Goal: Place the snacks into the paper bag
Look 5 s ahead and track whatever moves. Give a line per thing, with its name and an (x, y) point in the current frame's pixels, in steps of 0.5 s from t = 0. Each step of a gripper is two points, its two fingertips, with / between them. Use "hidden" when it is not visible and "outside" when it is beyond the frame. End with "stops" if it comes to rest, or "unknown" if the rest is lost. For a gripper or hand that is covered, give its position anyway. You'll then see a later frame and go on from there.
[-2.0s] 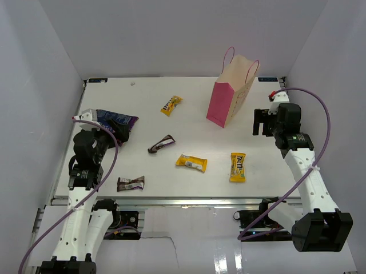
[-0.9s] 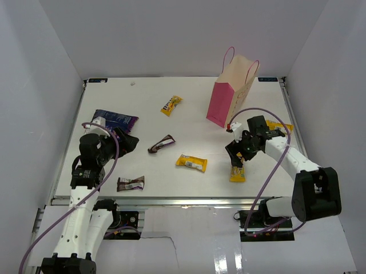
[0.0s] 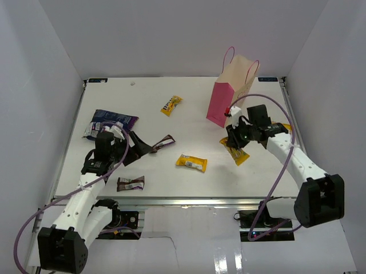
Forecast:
yellow M&M's packet: (234, 151) (233, 62) (242, 62) hidden hidden hidden hidden hidden hidden hidden hidden
brown candy packet: (162, 144) (162, 144) (162, 144) (162, 144) (167, 137) (201, 84) (232, 68) hidden hidden hidden hidden
robot's left gripper: (140, 156)/(153, 148) (150, 157)/(165, 154) (147, 153)/(163, 150) (155, 141)/(169, 145) (159, 143)/(160, 144) (195, 88)/(196, 88) (240, 62)/(241, 62) (233, 65)/(245, 67) (184, 88)/(199, 90) (143, 153)/(157, 148) (134, 177)/(143, 162)
robot's right gripper: (227, 145)/(230, 143) (227, 46)/(231, 43) (235, 56)/(249, 50) (225, 82)/(239, 63) (225, 123)/(234, 104) (237, 121)/(251, 105) (240, 126)/(255, 114) (242, 128)/(258, 119) (258, 136)/(271, 125) (275, 130)/(280, 116) (273, 132)/(274, 129)

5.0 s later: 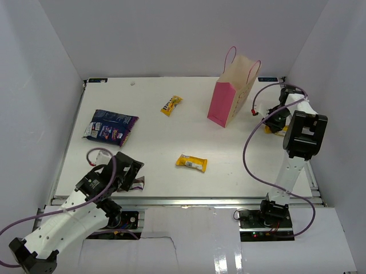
yellow candy packet: (278, 130) (254, 109) (243, 61) (244, 50) hidden hidden hidden hidden hidden hidden hidden
brown candy packet: (130, 184) (130, 184) (130, 184) (130, 184) (130, 184) (130, 184) (131, 176) (145, 150) (211, 84) (235, 61) (234, 63)
robot's left gripper: (134, 178)/(142, 163) (128, 188)/(135, 172) (128, 190)/(136, 175) (129, 191)/(138, 175) (130, 191)/(138, 176) (129, 196)/(138, 180) (132, 181)/(136, 172) (148, 147)/(150, 145) (215, 67)/(217, 68) (239, 65)/(241, 66) (231, 60)/(245, 67)
robot's right gripper: (272, 133)/(273, 130) (237, 116)/(237, 113) (242, 51)/(245, 49) (234, 42)/(237, 41) (234, 47)/(237, 45) (225, 68)/(238, 55) (223, 114)/(230, 98) (225, 124)/(231, 107) (236, 125)/(245, 111) (236, 134)/(243, 122) (228, 142)/(232, 128)

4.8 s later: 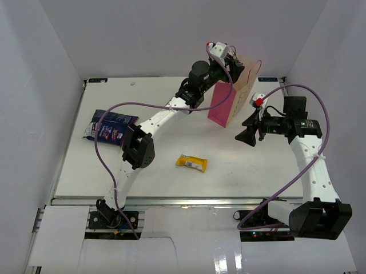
yellow candy packet: (192, 163) (192, 163) (192, 163) (191, 155) (190, 130) hidden hidden hidden hidden hidden hidden
large blue-purple snack bag: (110, 127) (110, 127) (110, 127) (110, 127) (110, 127) (110, 127) (110, 127) (110, 127) (110, 127) (113, 126) (128, 119)
robot's left gripper: (231, 60)/(244, 66) (227, 62)/(241, 69) (144, 104)/(161, 101) (131, 149)/(145, 140) (133, 159)/(146, 147) (131, 160)/(143, 149) (123, 152)/(136, 137) (98, 139)/(102, 121) (87, 138)/(91, 122) (92, 134)/(94, 126) (101, 118)/(102, 117)
robot's right gripper: (234, 137)/(241, 124) (221, 145)/(224, 132) (195, 169)/(198, 154) (192, 163)/(192, 159) (215, 70)/(218, 66) (238, 59)/(242, 58) (224, 72)/(242, 61) (218, 126)/(226, 109) (219, 138)/(225, 121) (219, 141)/(223, 123) (212, 149)/(210, 129)

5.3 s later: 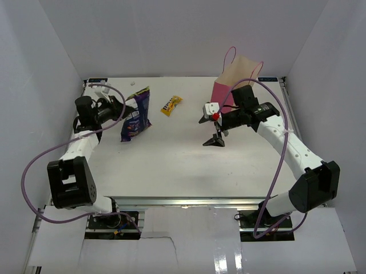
large blue-purple snack bag: (136, 115) (164, 136) (165, 137) (170, 137) (180, 135) (179, 135) (180, 136) (181, 138) (183, 141) stops
robot's left gripper: (131, 108)/(132, 108) (162, 122)/(163, 123) (168, 131)/(168, 131) (148, 119)/(158, 128) (138, 131)/(151, 136) (142, 138)/(155, 142) (143, 141)/(156, 144) (143, 144)/(156, 147) (143, 144)/(155, 147) (144, 143)/(157, 146) (144, 148)/(157, 148)
robot's right gripper: (202, 144)/(199, 123) (187, 130)/(182, 109) (173, 144)/(174, 130) (173, 130)/(173, 130) (177, 88)/(178, 87) (180, 122)/(191, 111) (168, 117)/(180, 109) (170, 125)/(172, 123) (177, 123)/(177, 123) (180, 132)/(183, 117) (191, 168)/(188, 150)

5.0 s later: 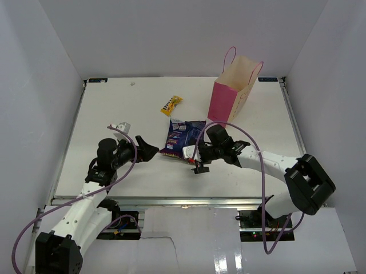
large blue-purple snack bag: (184, 141) (181, 136) (182, 134) (183, 135) (186, 119) (194, 83) (214, 58) (227, 56) (233, 45) (238, 32) (246, 28)
robot's right gripper: (191, 169)/(187, 150) (178, 155)/(177, 141) (183, 142)/(183, 141) (188, 132)/(189, 131) (191, 118)/(192, 117) (202, 73)/(203, 73) (226, 38)/(226, 38) (238, 37)/(238, 36) (242, 24)/(242, 24) (252, 7)/(252, 6) (259, 3)/(260, 3)

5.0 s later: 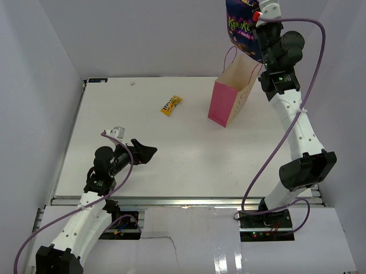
large blue-purple snack bag: (246, 27) (251, 27) (248, 31) (247, 28) (244, 27) (244, 27) (243, 30) (240, 31) (240, 30) (242, 37) (242, 41)
robot's left gripper: (143, 148)/(156, 148) (144, 149)/(156, 149) (145, 149)/(157, 149) (148, 149)/(159, 149) (154, 112)/(165, 113) (192, 61)/(203, 62) (210, 44)/(222, 44) (213, 45)/(225, 43) (218, 47)/(230, 45) stops
robot's right gripper: (261, 3)/(261, 3) (265, 6)/(265, 6) (261, 10)/(261, 10) (260, 9)/(261, 9) (256, 8)/(257, 8) (256, 9)/(257, 9) (254, 11)/(255, 11) (250, 12)/(250, 12) (249, 11)/(250, 11) (250, 17)/(250, 17) (246, 19)/(246, 19)

